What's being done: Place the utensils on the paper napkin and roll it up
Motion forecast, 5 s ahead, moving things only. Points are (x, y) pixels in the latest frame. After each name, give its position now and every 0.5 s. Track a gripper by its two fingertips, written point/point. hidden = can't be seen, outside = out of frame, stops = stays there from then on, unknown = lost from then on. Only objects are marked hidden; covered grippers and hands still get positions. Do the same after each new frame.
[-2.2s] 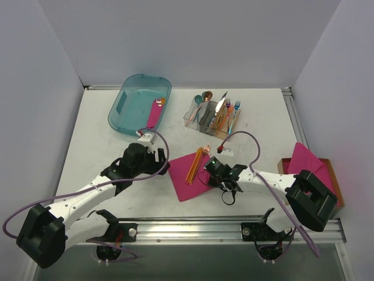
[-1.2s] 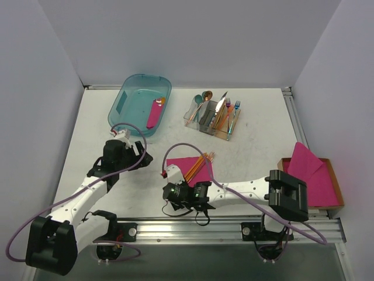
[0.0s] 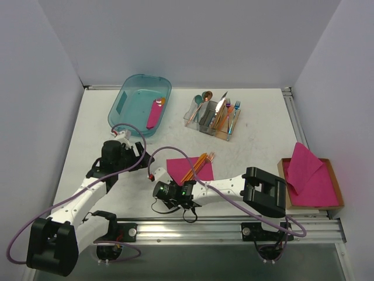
left gripper: (148, 166)/(154, 159) (148, 166)/(154, 158) (149, 166)/(156, 159) (154, 171)/(161, 162) (159, 178)/(167, 167) (164, 182)/(172, 172) (168, 184)/(174, 175) (172, 185)/(177, 177) stops
right gripper: (170, 208)/(167, 200) (173, 208)/(169, 201) (173, 202)/(170, 196) (177, 194)/(173, 189) (181, 186)/(177, 182) (183, 182)/(179, 177) (183, 181)/(179, 177) (184, 179)/(180, 176) (185, 178)/(181, 175) (186, 179)/(182, 175) (189, 180)/(185, 176)

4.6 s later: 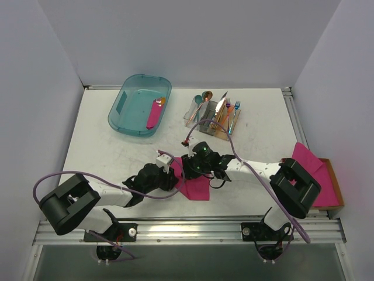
left gripper: (174, 184)/(178, 179) (175, 184)/(179, 179) (175, 184)/(179, 179) (175, 184)/(179, 179) (175, 185)/(180, 179) (177, 187)/(181, 181) (180, 188)/(184, 182) stops
right gripper: (188, 179)/(184, 176) (190, 180)/(185, 176) (189, 182)/(185, 179) (190, 181)/(185, 177) (196, 183)/(196, 177) (201, 185)/(203, 177) (200, 190)/(201, 183) (199, 195)/(199, 189) (199, 192)/(198, 187) stops

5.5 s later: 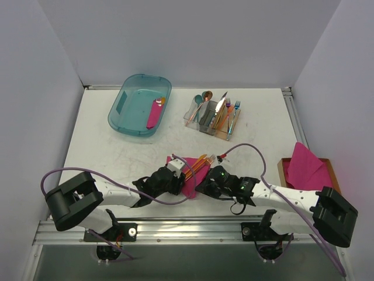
orange plastic knife: (193, 167) (193, 168) (193, 169) (194, 169) (195, 169) (196, 169) (198, 169) (201, 170) (202, 170) hidden hidden
left gripper: (182, 188)/(185, 183) (182, 190)/(186, 184) (182, 191)/(186, 185) (183, 192)/(187, 186) (185, 193)/(188, 187) (186, 194)/(190, 188) (189, 193)/(192, 187) (192, 191)/(196, 185) (193, 190)/(197, 184) (192, 191)/(196, 185) (190, 191)/(194, 186)
right gripper: (198, 191)/(196, 188) (201, 197)/(198, 193) (207, 200)/(205, 197) (210, 201)/(208, 198) (211, 201)/(209, 198) (211, 201)/(210, 198) (211, 195)/(209, 192) (209, 185)/(207, 180) (205, 178)/(204, 172) (204, 176)/(202, 171) (201, 175)/(199, 170)

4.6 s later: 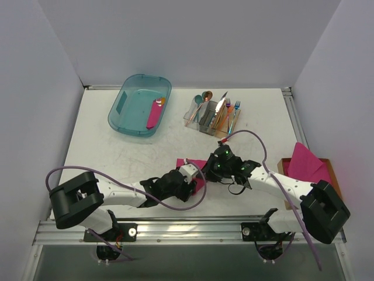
left gripper: (192, 191)/(196, 185) (190, 191)/(193, 186) (188, 192)/(191, 187) (187, 192)/(190, 187) (184, 190)/(188, 184) (188, 188)/(191, 182) (189, 190)/(193, 184) stops
right gripper: (203, 175)/(202, 170) (201, 175)/(199, 170) (198, 174)/(195, 169) (195, 172)/(192, 167) (193, 171)/(190, 167) (193, 172)/(191, 167) (193, 171)/(191, 166) (193, 168)/(191, 163) (198, 166)/(195, 161) (206, 171)/(203, 167) (216, 174)/(213, 171)

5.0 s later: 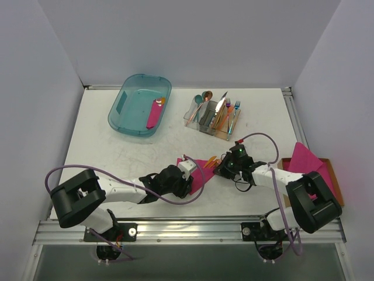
left gripper: (189, 191)/(192, 187) (189, 191)/(192, 187) (189, 191)/(192, 187) (188, 192)/(191, 186) (178, 183)/(183, 174) (172, 169)/(177, 161) (176, 166)/(181, 162) (178, 166)/(181, 163) (178, 166)/(182, 163) stops
right gripper: (216, 174)/(213, 171) (220, 173)/(217, 170) (204, 172)/(201, 168) (196, 174)/(193, 170) (191, 175)/(188, 172) stops

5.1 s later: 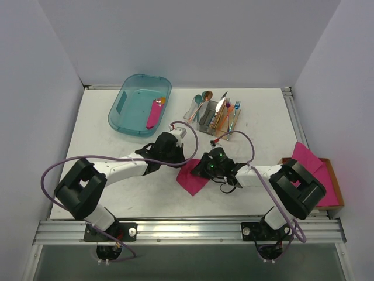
left gripper: (181, 167)/(184, 164) (180, 167)/(183, 164) (179, 167)/(183, 164) (179, 167)/(183, 164) (180, 167)/(183, 164) (180, 167)/(184, 164) (182, 168)/(186, 165) (187, 171)/(191, 168) (191, 175)/(195, 172) (190, 178)/(194, 175) (192, 181)/(196, 178)
right gripper: (193, 175)/(191, 172) (193, 176)/(191, 173) (193, 177)/(190, 173) (191, 178)/(188, 174) (192, 178)/(189, 174) (195, 184)/(192, 181) (195, 184)/(191, 181) (195, 184)/(191, 181) (195, 184)/(191, 181) (196, 183)/(193, 180) (200, 184)/(196, 180)

